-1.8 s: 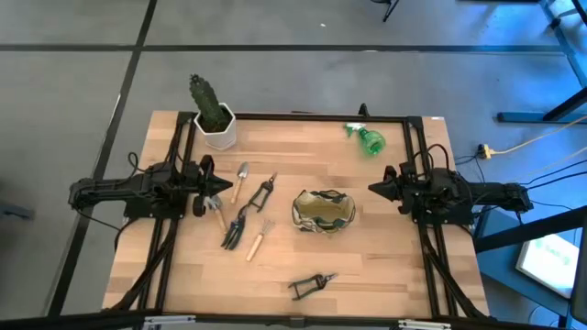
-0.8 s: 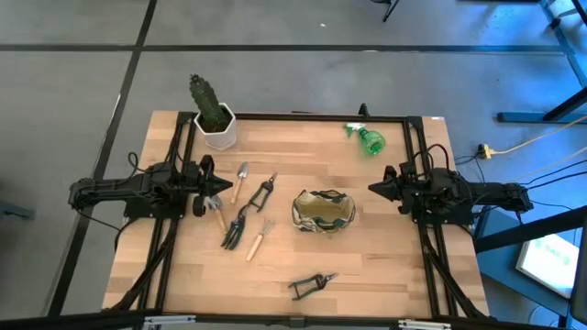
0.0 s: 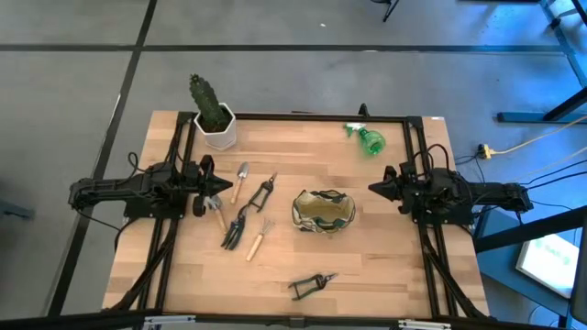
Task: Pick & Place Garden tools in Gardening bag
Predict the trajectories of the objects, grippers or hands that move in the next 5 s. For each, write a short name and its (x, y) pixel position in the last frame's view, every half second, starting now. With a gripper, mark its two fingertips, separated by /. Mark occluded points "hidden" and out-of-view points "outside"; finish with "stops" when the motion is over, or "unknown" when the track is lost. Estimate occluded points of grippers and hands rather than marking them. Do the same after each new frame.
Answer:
robot's left gripper: (234, 186)/(234, 186) (234, 176)/(234, 177) (204, 133)/(204, 133) (189, 144)/(188, 144) (218, 147)/(216, 149) (235, 153)/(229, 163) (237, 159)/(231, 169) (243, 156)/(239, 165) stops
robot's right gripper: (369, 187)/(369, 187) (379, 165)/(379, 165) (393, 146)/(393, 146) (415, 124)/(411, 122) (379, 120)/(384, 122) (366, 128)/(383, 131) (363, 121)/(378, 118) (359, 126)/(372, 121) (355, 126)/(368, 122) (358, 131)/(370, 126) (357, 134)/(369, 128)

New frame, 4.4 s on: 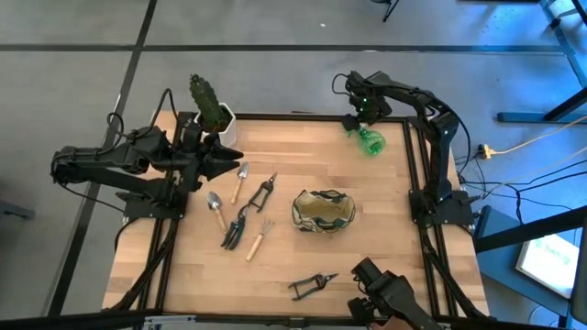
green spray bottle: (368, 138) (368, 138) (368, 138) (361, 136) (352, 134) (344, 131) (348, 176) (346, 226) (341, 249) (332, 252) (327, 250)
robot's left gripper: (244, 156)/(240, 165) (244, 155)/(241, 164) (244, 155)/(241, 163) (244, 155)/(241, 163) (244, 156)/(240, 165) (240, 159)/(235, 171) (270, 173)/(264, 184) (269, 193)/(262, 204) (288, 223)/(282, 236) (292, 229)/(285, 244) (293, 231)/(284, 249)
robot's right gripper: (357, 131)/(370, 126) (357, 132)/(369, 127) (355, 139)/(367, 134) (356, 139)/(363, 137) (340, 136)/(346, 136) (326, 127)/(326, 130) (330, 170)/(323, 171) (322, 229)/(318, 228) (316, 251)/(313, 250) (308, 254)/(305, 253) (303, 251)/(301, 249)

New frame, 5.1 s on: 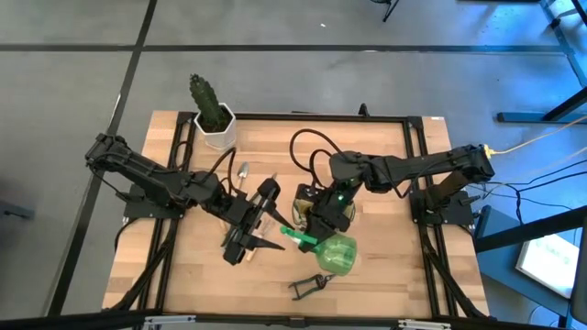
green spray bottle: (327, 249) (324, 247) (322, 245) (320, 244) (306, 230) (284, 207) (299, 205) (315, 198) (323, 196) (317, 198) (312, 201)
robot's left gripper: (293, 232)/(284, 250) (299, 231)/(290, 248) (298, 230)/(289, 246) (297, 232)/(293, 240) (283, 235)/(281, 239) (263, 198)/(263, 201) (288, 195)/(288, 197) (313, 187)/(313, 190) (319, 186)/(319, 189) (313, 187)/(314, 190) (313, 191)/(313, 193)
robot's right gripper: (303, 250)/(300, 248) (298, 244)/(296, 242) (297, 242)/(295, 241) (296, 240)/(294, 238) (295, 238)/(292, 235) (308, 222)/(307, 216) (344, 167)/(345, 167) (359, 167)/(359, 167) (380, 151)/(380, 151) (380, 158)/(380, 158) (381, 164)/(381, 164)

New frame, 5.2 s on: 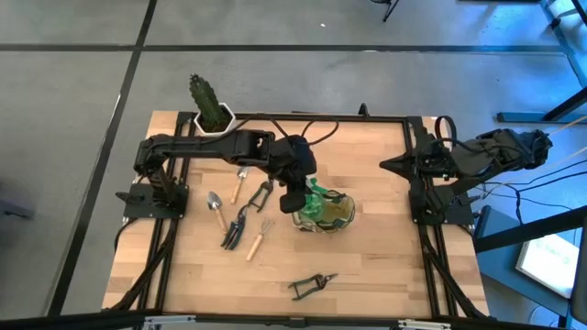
fabric gardening bag: (324, 211) (322, 212) (319, 212) (316, 211) (313, 211) stops
robot's left gripper: (311, 191)/(311, 193) (312, 189)/(312, 192) (311, 198)/(311, 200) (309, 197)/(309, 199) (308, 199)/(307, 202) (308, 199)/(307, 205) (320, 188)/(319, 201) (323, 171)/(324, 184) (295, 168)/(295, 179) (277, 181)/(278, 188) (267, 183)/(268, 186)
robot's right gripper: (380, 166)/(380, 166) (380, 167)/(380, 167) (380, 167)/(380, 167) (380, 166)/(380, 166) (381, 167)/(381, 167) (381, 167)/(381, 167) (381, 163)/(381, 163) (379, 171)/(379, 171) (350, 172)/(353, 163) (342, 162)/(348, 151) (333, 161)/(339, 149)

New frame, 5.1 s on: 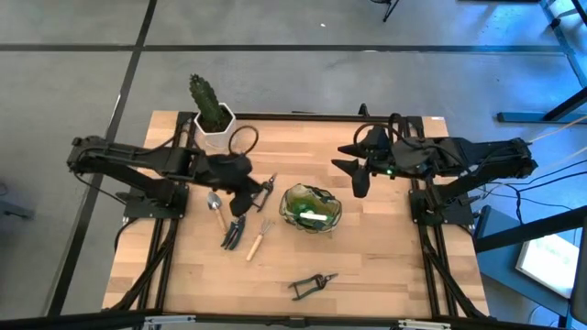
robot's left gripper: (261, 189)/(262, 192) (265, 199)/(265, 202) (265, 192)/(266, 194) (262, 193)/(263, 195) (259, 195)/(260, 196) (259, 197)/(260, 199) (254, 207)/(255, 209) (254, 224)/(254, 224) (270, 241)/(272, 244) (263, 231)/(270, 238) (257, 235)/(265, 241)
robot's right gripper: (332, 161)/(338, 149) (333, 159)/(340, 147) (334, 170)/(339, 158) (335, 186)/(337, 174) (337, 196)/(337, 183) (344, 188)/(343, 177) (349, 181)/(346, 175) (348, 183)/(346, 176) (360, 199)/(355, 191) (376, 201)/(369, 190) (377, 200)/(370, 189)

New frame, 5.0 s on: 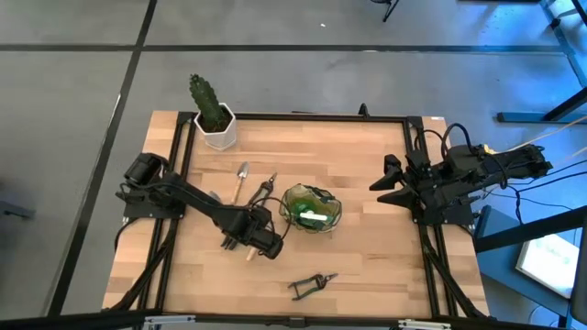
small wooden-handled rake: (260, 240) (260, 240) (260, 240) (259, 236) (263, 222) (276, 204) (293, 188) (305, 193) (303, 195) (312, 195) (318, 194)
robot's left gripper: (257, 235)/(265, 241) (254, 236)/(263, 242) (254, 239)/(261, 244) (253, 240)/(258, 244) (262, 229)/(265, 231) (270, 205)/(270, 208) (292, 191)/(291, 194) (304, 201)/(302, 204) (301, 204)/(298, 207) (311, 200)/(309, 203) (316, 200)/(313, 203)
robot's right gripper: (377, 200)/(370, 189) (377, 200)/(370, 189) (377, 200)/(370, 190) (377, 201)/(370, 190) (377, 201)/(370, 191) (377, 201)/(370, 191) (373, 192)/(367, 183) (371, 189)/(366, 180) stops

